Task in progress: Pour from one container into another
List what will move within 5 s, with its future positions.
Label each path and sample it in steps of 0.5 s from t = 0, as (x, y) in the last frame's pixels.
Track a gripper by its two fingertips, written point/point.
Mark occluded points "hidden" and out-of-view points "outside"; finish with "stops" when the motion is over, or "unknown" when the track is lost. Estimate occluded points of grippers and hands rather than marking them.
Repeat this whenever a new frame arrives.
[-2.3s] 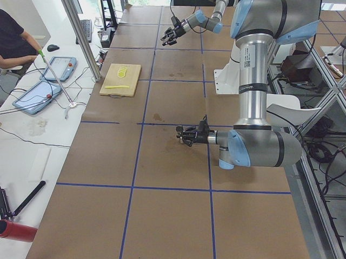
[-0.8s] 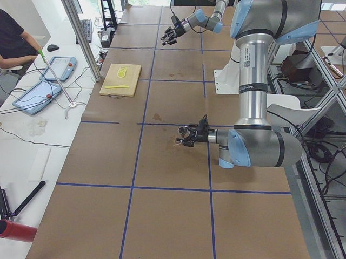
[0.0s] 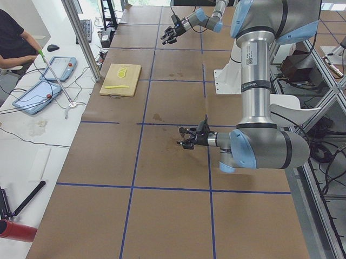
robot's left gripper: (177, 142)/(181, 132) (179, 144)/(184, 135) (181, 143)/(187, 134) (185, 144)/(192, 135) (190, 155)/(198, 146) (187, 174)/(195, 163) (152, 186)/(162, 175) (121, 172)/(130, 157) (128, 139)/(134, 122) (135, 127)/(140, 111) (133, 126)/(140, 110)
robot's right gripper: (161, 43)/(159, 38) (161, 43)/(160, 38) (161, 43)/(160, 39) (161, 43)/(160, 39) (161, 43)/(160, 39) (162, 44)/(160, 39) (162, 44)/(160, 40) (162, 45)/(161, 40) (163, 46)/(162, 42) (165, 43)/(165, 40) (166, 43)/(167, 40)

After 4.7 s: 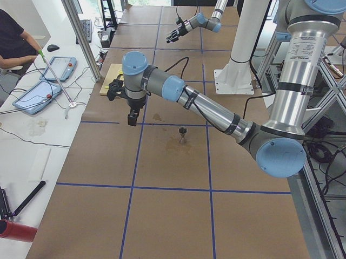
clear glass cup: (168, 39) (172, 42) (175, 44) (177, 45) stops
robot's left gripper: (134, 125)/(140, 109) (134, 126)/(140, 111) (136, 127)/(142, 111) (136, 127)/(143, 111) (136, 126)/(143, 111) (137, 125)/(143, 110) (137, 126)/(143, 110) (137, 126)/(143, 110) (137, 127)/(144, 112) (139, 131)/(145, 116) (142, 136)/(146, 120)
robot's right gripper: (166, 42)/(165, 39) (168, 44)/(168, 41) (172, 46)/(172, 43) (172, 47)/(172, 44) (173, 48)/(172, 45) (174, 49)/(174, 43) (176, 47)/(175, 42) (183, 40)/(181, 35) (183, 32)/(181, 29) (173, 15)/(171, 12) (165, 5)/(163, 2)

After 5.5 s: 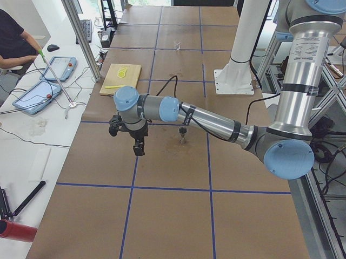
robot's left gripper: (143, 154)/(146, 137) (144, 159)/(149, 142) (143, 164)/(149, 146) (147, 168)/(153, 150) (149, 177)/(153, 158) (150, 179)/(154, 160) (150, 180)/(154, 161) (149, 180)/(153, 161) (144, 174)/(149, 155) (144, 175)/(149, 156) (146, 177)/(150, 158)
robot's right gripper: outside outside (172, 2)/outside (173, 3)/outside (173, 3)/outside (173, 3)/outside (174, 4)/(172, 0) (174, 7)/(173, 3) stops

